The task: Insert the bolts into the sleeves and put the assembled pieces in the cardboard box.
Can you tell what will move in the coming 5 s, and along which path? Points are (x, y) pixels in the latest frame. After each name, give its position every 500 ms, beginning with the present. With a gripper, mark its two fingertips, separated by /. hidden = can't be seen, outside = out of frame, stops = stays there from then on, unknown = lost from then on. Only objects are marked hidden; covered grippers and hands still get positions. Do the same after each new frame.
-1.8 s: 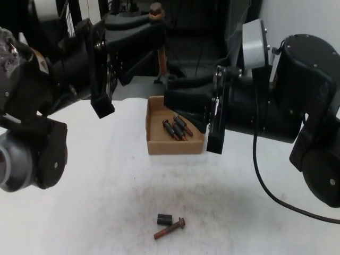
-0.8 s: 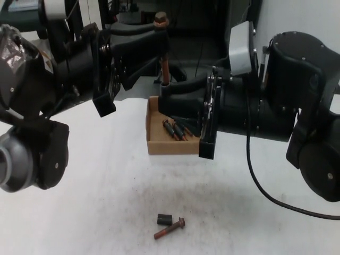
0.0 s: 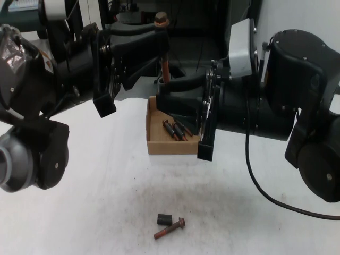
rusty flanged bolt: (164, 47) (164, 47) (164, 48) (162, 47) (160, 46) (159, 47) (167, 59) (170, 70) (170, 74) (170, 88) (170, 104)
black cylindrical sleeve: (165, 88) (167, 86) (170, 85) (170, 86) (169, 89) (169, 91) (170, 89) (170, 88) (170, 88) (169, 92) (169, 98)
left gripper: (167, 41)/(161, 32) (168, 41)/(161, 32) (168, 41)/(161, 32) (166, 41)/(160, 31) (163, 40)/(157, 30) (163, 41)/(157, 32) (171, 53)/(165, 44) (173, 63)/(168, 53) (173, 67)/(167, 57) (173, 65)/(167, 55) (173, 64)/(167, 52)
right gripper: (157, 102)/(161, 89) (160, 100)/(164, 87) (163, 99)/(167, 86) (163, 100)/(167, 88) (163, 103)/(166, 90) (163, 105)/(165, 92) (163, 103)/(167, 90) (164, 101)/(167, 88) (163, 101)/(167, 87) (163, 105)/(166, 91) (163, 110)/(166, 96)

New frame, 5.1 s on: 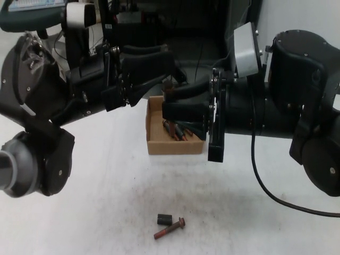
rusty flanged bolt: (170, 108) (176, 97) (197, 95) (192, 99) (185, 101) (175, 104) (162, 112) stops
black cylindrical sleeve: (169, 99) (176, 88) (196, 89) (191, 94) (183, 96) (175, 102) (165, 112) (165, 112) (165, 112) hidden (165, 112)
left gripper: (173, 63)/(167, 52) (138, 14)/(131, 3) (115, 125)/(110, 120) (109, 156)/(110, 150) (109, 159)/(115, 152) (113, 158)/(117, 151) (132, 175)/(135, 162) (158, 220)/(162, 197) (170, 251)/(163, 231) (175, 254)/(155, 240) (178, 254)/(160, 241)
right gripper: (163, 111)/(166, 97) (169, 99)/(173, 87) (193, 100)/(195, 88) (187, 101)/(192, 94) (178, 99)/(187, 96) (177, 91)/(190, 87) (192, 100)/(205, 98) (219, 153)/(229, 151) (229, 184)/(238, 183) (230, 181)/(239, 180) (230, 179)/(240, 177)

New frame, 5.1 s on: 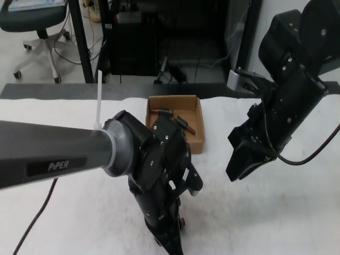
rusty flanged bolt: (170, 228) (169, 227) (169, 226) (169, 226) (169, 226) (169, 226) (169, 226) (169, 227) (169, 227) (171, 228) (174, 135)
left gripper: (178, 254)/(161, 241) (180, 254)/(162, 240) (184, 247)/(168, 232) (191, 233)/(179, 216) (187, 243)/(175, 223) (186, 247)/(174, 224) (184, 250)/(173, 227) (182, 254)/(170, 231) (186, 252)/(173, 229) (189, 248)/(176, 228) (194, 150)/(183, 135)
right gripper: (231, 178)/(240, 177) (231, 178)/(240, 177) (230, 177)/(239, 175) (228, 173)/(237, 172) (227, 173)/(237, 171) stops

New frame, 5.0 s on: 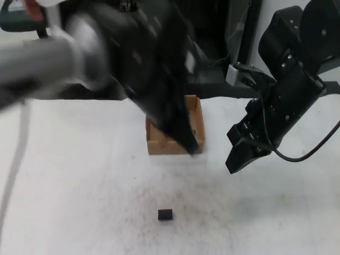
rusty flanged bolt: (174, 135) (122, 83) (69, 30) (76, 63) (77, 64) (77, 64) (77, 64) (77, 64) (76, 46) hidden hidden
black cylindrical sleeve: (165, 215) (165, 215) (165, 215) (165, 215) (163, 216) (163, 216) (163, 216) (163, 216) (151, 152) (159, 25) hidden
left gripper: (194, 150)/(183, 135) (138, 88)/(128, 77) (81, 26)/(73, 18) (89, 66)/(81, 54) (90, 67)/(82, 55) (90, 67)/(82, 55) (90, 67)/(82, 55) (90, 67)/(82, 55) (87, 50)/(80, 38) outside outside
right gripper: (229, 171)/(235, 170) (208, 195)/(206, 188) (187, 219)/(177, 206) (193, 228)/(180, 209) (183, 245)/(169, 225) (181, 246)/(168, 227) (176, 244)/(164, 225) (173, 245)/(163, 224) (152, 173)/(149, 155) (157, 43)/(156, 29) (147, 29)/(147, 19)

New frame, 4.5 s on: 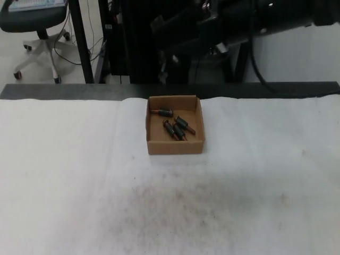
rusty flanged bolt: hidden hidden hidden hidden hidden hidden hidden hidden hidden (161, 2) (171, 21)
black cylindrical sleeve: (159, 25) hidden hidden hidden hidden (155, 4) hidden hidden hidden hidden hidden
right gripper: (157, 43)/(156, 29) (147, 29)/(147, 19) (137, 16)/(137, 10) (126, 2)/(128, 0) (136, 7)/(140, 0) (149, 16)/(152, 4) (149, 15)/(153, 5) (148, 5)/(152, 1) (148, 1)/(151, 0) (152, 0)/(156, 0) (165, 20)/(168, 16)

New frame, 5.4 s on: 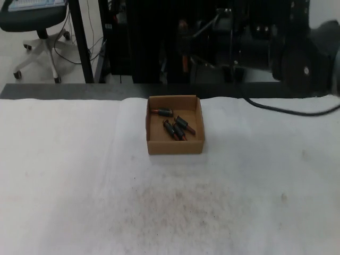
rusty flanged bolt: (184, 46) (183, 77) (181, 108) (184, 113) (186, 118) stops
black cylindrical sleeve: (184, 39) (182, 71) (179, 103) (181, 109) (183, 115) stops
left gripper: outside outside (117, 35)/(110, 29) (117, 35)/(110, 29) (112, 30)/(95, 25) (69, 94)/(54, 64) (48, 199)/(33, 155) (54, 248)/(42, 222) (55, 254)/(43, 240) (53, 254)/(41, 247) (51, 252)/(36, 233)
right gripper: (178, 47)/(182, 37) (178, 76)/(182, 69) (177, 105)/(183, 102) (177, 104)/(189, 102) (190, 69)/(208, 73) (279, 90)/(287, 86) (335, 196)/(332, 168) (329, 234)/(330, 206) (325, 245)/(327, 229) (321, 254)/(323, 251) (324, 252)/(327, 239)

